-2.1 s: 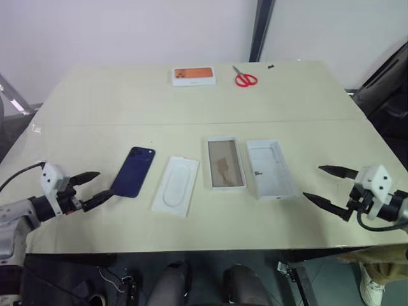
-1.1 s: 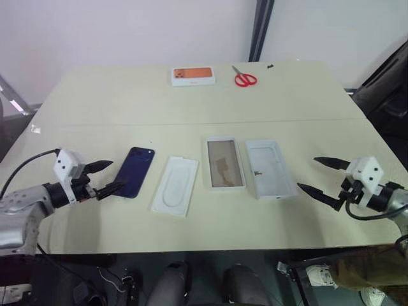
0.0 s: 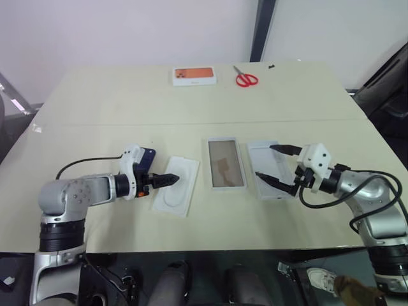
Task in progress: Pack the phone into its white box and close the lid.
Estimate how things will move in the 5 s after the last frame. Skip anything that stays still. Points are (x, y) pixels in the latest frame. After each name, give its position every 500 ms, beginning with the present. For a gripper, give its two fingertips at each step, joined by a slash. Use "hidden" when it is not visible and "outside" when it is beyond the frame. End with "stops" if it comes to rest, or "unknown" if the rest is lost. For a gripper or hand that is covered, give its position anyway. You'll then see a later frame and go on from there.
white insert tray: (175, 185) (177, 188) (177, 185) (174, 161) (179, 152) (184, 143) (195, 159) (201, 167) (204, 170) stops
white box base with brown interior: (226, 164) (226, 164) (226, 164) (224, 165) (213, 168) (203, 172) stops
left gripper: (173, 179)/(180, 177) (172, 185)/(175, 183) (168, 182)/(170, 181) (165, 160)/(166, 159) (168, 152)/(170, 151) (172, 144)/(174, 143) (184, 157)/(186, 156) (190, 161)/(192, 160) (181, 156)/(187, 155) (148, 152)/(160, 156) (145, 153)/(159, 158)
right gripper: (269, 147)/(255, 172) (268, 147)/(254, 173) (258, 153)/(246, 179) (228, 171)/(224, 198) (214, 184)/(210, 200) (200, 196)/(197, 201) (216, 182)/(214, 189) (234, 167)/(232, 174) (225, 160)/(223, 166) (201, 152)/(201, 154) (203, 154)/(203, 156)

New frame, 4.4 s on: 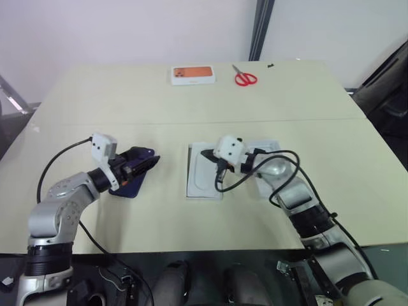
white insert tray: (205, 170) (205, 171) (204, 171) (203, 171) (200, 172) (196, 172) (198, 171) (208, 174) stops
left gripper: (149, 152)/(160, 156) (145, 153)/(159, 157) (142, 153)/(159, 159) (139, 154)/(158, 161) (140, 153)/(159, 160) (140, 153)/(160, 160) (141, 154)/(160, 161) (142, 152)/(161, 159) (138, 154)/(155, 160) (118, 161)/(126, 160) (121, 168)/(127, 166)
right gripper: (201, 152)/(201, 154) (203, 154)/(203, 156) (205, 156)/(205, 158) (210, 156)/(210, 158) (197, 167)/(197, 169) (185, 174)/(186, 176) (194, 172)/(195, 174) (206, 175)/(207, 176) (196, 170)/(196, 172) (160, 161)/(160, 163) (149, 168)/(149, 170)

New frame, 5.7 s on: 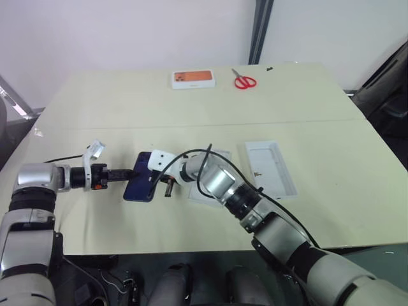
dark blue phone: (142, 177) (141, 174) (138, 176) (143, 170) (149, 161) (156, 154) (161, 157) (162, 158) (164, 157) (170, 157) (176, 161)
white insert tray: (208, 175) (208, 175) (208, 175) (207, 175) (206, 175) (204, 175) (207, 175) (205, 173) (195, 171) (187, 169) (187, 169)
white box base with brown interior: (208, 175) (208, 175) (208, 175) (207, 176) (206, 176) (204, 176) (207, 175) (205, 173) (195, 171) (186, 170) (186, 170)
left gripper: (132, 175)/(140, 173) (144, 177)/(150, 176) (140, 179)/(143, 177) (144, 173)/(147, 171) (151, 165)/(153, 163) (159, 159)/(161, 157) (164, 162)/(166, 160) (165, 163)/(167, 161) (167, 162)/(169, 160) (172, 163)/(174, 161) (171, 163)/(174, 158)
right gripper: (151, 174)/(151, 177) (150, 175)/(150, 177) (150, 175)/(150, 178) (161, 172)/(159, 182) (175, 168)/(171, 186) (192, 175)/(188, 201) (196, 192)/(195, 208) (196, 196)/(196, 202) (189, 190)/(186, 203) (186, 184)/(182, 205) (196, 178)/(192, 198)

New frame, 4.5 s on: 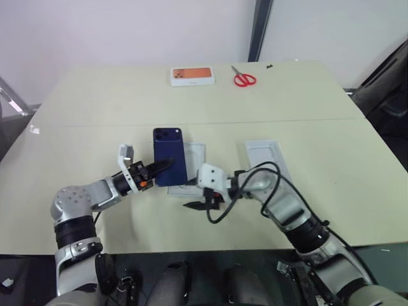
dark blue phone: (170, 157) (176, 161) (182, 165) (186, 168) (189, 168) (194, 170) (206, 169) (219, 169) (226, 168) stops
white insert tray: (187, 169) (187, 169) (187, 169) (187, 169) (189, 170) (194, 171) (207, 170) (219, 170) (226, 170) stops
white box base with brown interior: (186, 170) (186, 170) (186, 170) (186, 170) (189, 171) (194, 172) (207, 171) (219, 171) (226, 170) stops
white box lid with blue phone picture: (271, 169) (271, 169) (271, 169) (271, 169) (271, 169) (271, 169) (275, 168) (279, 167) stops
left gripper: (172, 163)/(174, 161) (171, 163)/(174, 158) (169, 163)/(174, 156) (166, 164)/(171, 156) (171, 166)/(174, 161) (178, 167)/(179, 166) (189, 167)/(191, 166) (201, 167)/(202, 166) (207, 167)/(209, 165) (194, 159)/(200, 163) (172, 152)/(184, 167)
right gripper: (186, 184)/(182, 205) (196, 178)/(192, 198) (206, 172)/(202, 191) (214, 166)/(209, 184) (210, 166)/(208, 175) (211, 168)/(211, 170) (223, 166)/(223, 169) (235, 165)/(235, 168) (243, 163)/(243, 165) (252, 155)/(246, 164) (271, 148)/(253, 166)

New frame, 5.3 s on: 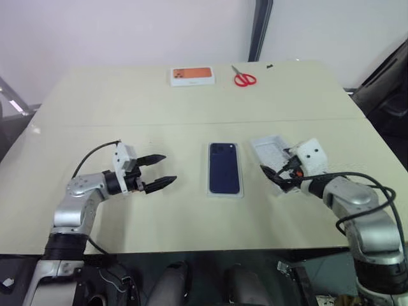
white box lid with blue phone picture: (281, 164) (281, 164) (281, 164) (280, 164) (267, 158) (225, 129) (202, 135) (211, 130) (234, 119) (193, 140) (188, 149)
left gripper: (166, 157)/(177, 177) (173, 161)/(182, 184) (178, 163)/(185, 188) (179, 164)/(187, 189) (178, 160)/(187, 184) (170, 146)/(184, 166) (163, 141)/(178, 158) (165, 141)/(181, 157) (166, 140)/(182, 157) (167, 140)/(181, 158) (168, 146)/(177, 156)
right gripper: (283, 150)/(259, 165) (275, 160)/(253, 173) (272, 170)/(252, 180) (269, 176)/(256, 182) (255, 170)/(253, 175) (219, 142)/(217, 140) (200, 150)/(198, 149) (205, 142)/(203, 140) (226, 138)/(223, 140) (191, 158)/(188, 158) (187, 163)/(184, 162)

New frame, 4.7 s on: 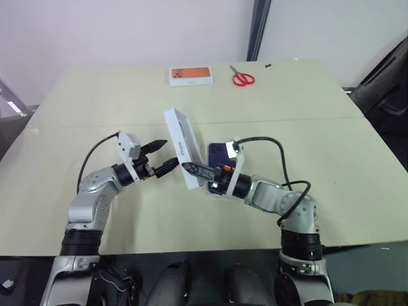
white box lid with blue phone picture: (186, 149) (189, 149) (192, 151) (200, 157) (216, 161) (216, 161) (217, 161) (222, 163) (225, 165) stops
left gripper: (168, 140)/(181, 158) (168, 149)/(175, 155) (175, 158)/(178, 157) (192, 162)/(194, 160) (207, 158)/(209, 156) (199, 158)/(201, 157) (193, 158)/(194, 157) (201, 159)/(202, 158) (205, 160)/(206, 159) (203, 161)/(205, 160) (207, 159)/(208, 158)
right gripper: (185, 165)/(182, 164) (188, 162)/(185, 161) (191, 162)/(188, 161) (210, 164)/(204, 164) (251, 160)/(239, 165) (244, 155)/(238, 159) (235, 151)/(234, 153) (241, 157)/(240, 159) (244, 161)/(244, 162) (242, 162)/(242, 164) (240, 164)/(240, 166)

